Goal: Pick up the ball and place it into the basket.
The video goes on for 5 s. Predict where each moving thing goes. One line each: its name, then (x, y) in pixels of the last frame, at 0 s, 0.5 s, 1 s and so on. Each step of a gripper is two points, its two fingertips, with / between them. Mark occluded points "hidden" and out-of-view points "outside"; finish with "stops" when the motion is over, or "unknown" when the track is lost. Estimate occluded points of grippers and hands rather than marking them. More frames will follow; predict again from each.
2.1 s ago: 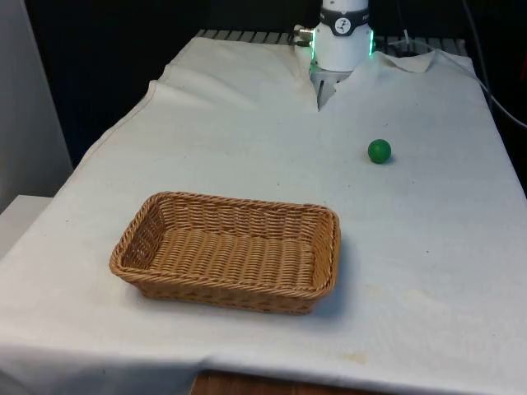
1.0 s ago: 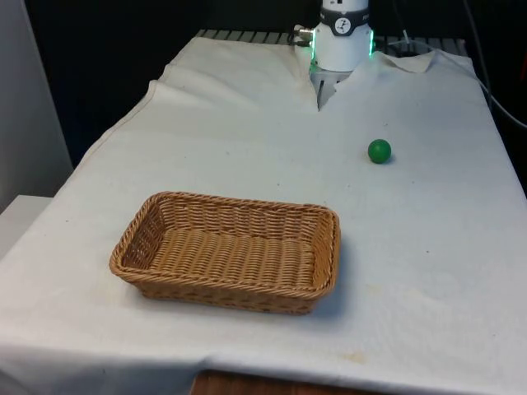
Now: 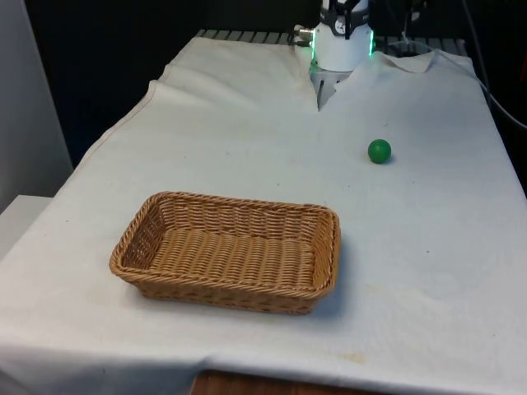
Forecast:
green ball: (380, 151) (380, 151) (380, 151) (380, 151) (380, 151) (380, 151) (379, 151) (378, 151) (373, 151) (382, 132) (392, 110)
black two-finger gripper: (348, 38)/(406, 35) (348, 59)/(405, 57) (345, 81)/(401, 80) (343, 102)/(396, 103) (344, 117)/(397, 118) (346, 131)/(397, 133) (348, 143)/(396, 146) (350, 151)/(392, 154) (357, 155)/(387, 157) (367, 138)/(396, 139) (377, 118)/(406, 117)

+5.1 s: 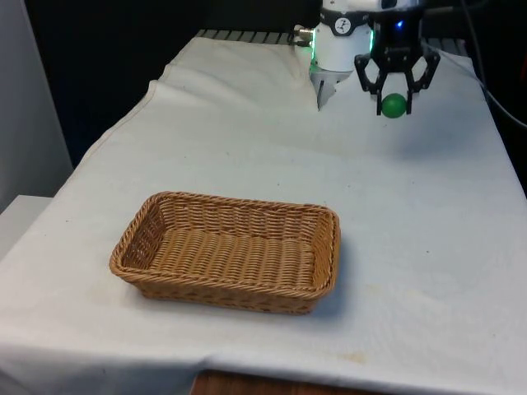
green ball: (394, 105) (400, 87) (407, 68) (398, 72) (378, 92) (359, 111) (335, 135) (309, 163) (286, 196) (273, 227) (269, 239)
black two-finger gripper: (379, 114)/(408, 113) (384, 96)/(417, 94) (390, 78)/(425, 76) (380, 82)/(417, 80) (359, 102)/(397, 100) (339, 121)/(378, 120) (316, 145)/(355, 145) (290, 172)/(328, 173) (267, 204)/(304, 206) (254, 234)/(290, 237) (245, 236)/(299, 241)

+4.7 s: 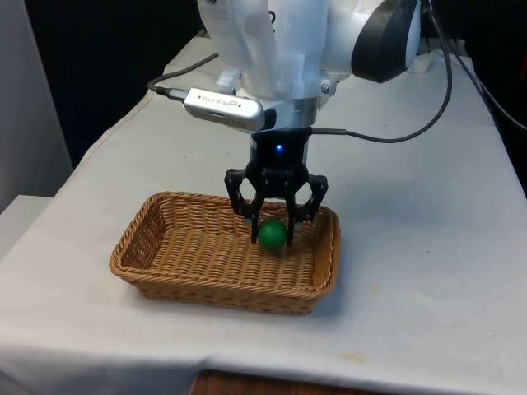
black two-finger gripper: (254, 241)/(289, 244) (239, 233)/(306, 239) (245, 212)/(314, 217) (256, 179)/(327, 182) (264, 142)/(336, 144) (269, 106)/(340, 106) (273, 76)/(344, 76) (275, 55)/(346, 52) (273, 39)/(344, 35) (266, 28)/(336, 26) (259, 17)/(328, 16)

